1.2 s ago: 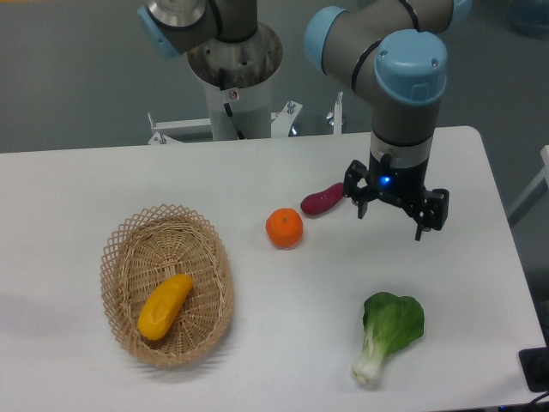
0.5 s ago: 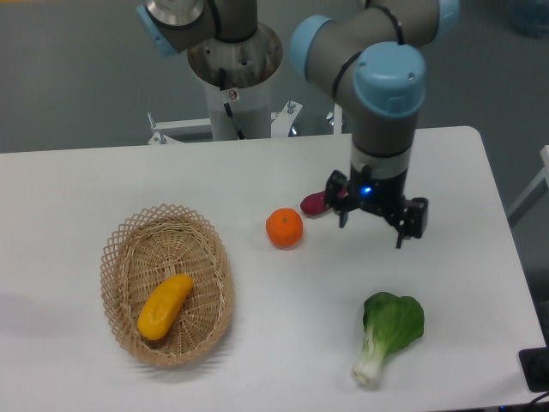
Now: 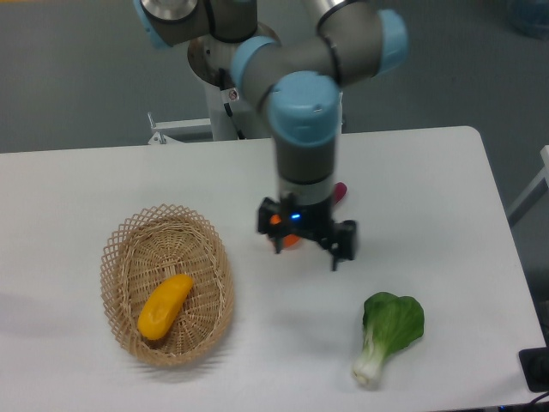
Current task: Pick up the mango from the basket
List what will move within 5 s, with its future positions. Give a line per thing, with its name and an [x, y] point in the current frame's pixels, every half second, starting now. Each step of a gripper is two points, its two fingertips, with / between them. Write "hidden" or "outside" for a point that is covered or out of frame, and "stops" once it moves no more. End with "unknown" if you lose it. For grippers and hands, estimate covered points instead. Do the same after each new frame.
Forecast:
yellow mango: [165, 306] [165, 306] [165, 306] [165, 306] [164, 308] [161, 313] [201, 302] [277, 277] [357, 226] [400, 188] [418, 175]
gripper: [334, 265]/[282, 249] [237, 279]/[191, 261] [196, 287]/[156, 267] [191, 298]/[153, 277] [187, 307]/[158, 293] [183, 308]/[161, 296] [204, 311]/[178, 299] [300, 273]/[271, 261] [383, 222]/[354, 208] [427, 185]/[397, 169] [444, 174]/[414, 159]

